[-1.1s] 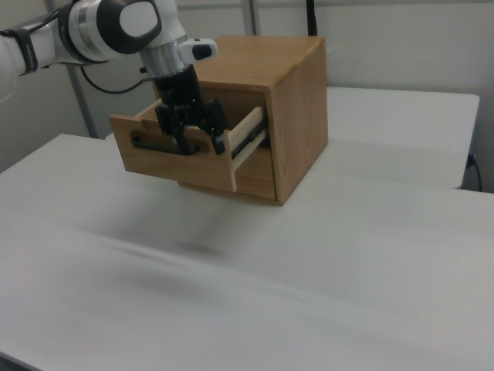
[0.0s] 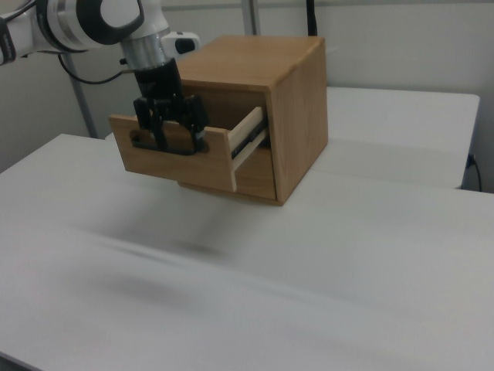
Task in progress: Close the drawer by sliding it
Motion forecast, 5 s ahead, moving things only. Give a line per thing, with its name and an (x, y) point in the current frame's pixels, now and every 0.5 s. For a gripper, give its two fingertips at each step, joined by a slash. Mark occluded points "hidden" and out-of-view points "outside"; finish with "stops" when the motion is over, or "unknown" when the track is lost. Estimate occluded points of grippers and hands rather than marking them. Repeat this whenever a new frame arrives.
wooden drawer with black handle: (190, 144) (190, 144) (190, 144) (190, 144) (193, 141) (202, 132) (210, 123) (213, 120) (216, 117) stops
gripper: (201, 149)/(167, 148) (177, 158)/(141, 155) (158, 161)/(138, 158) (148, 162)/(147, 162) (154, 168)/(153, 168) (173, 155)/(172, 155) (201, 139)/(201, 139) (216, 131)/(216, 130) (222, 131)/(222, 131) (189, 145)/(186, 145) (173, 151)/(147, 147)

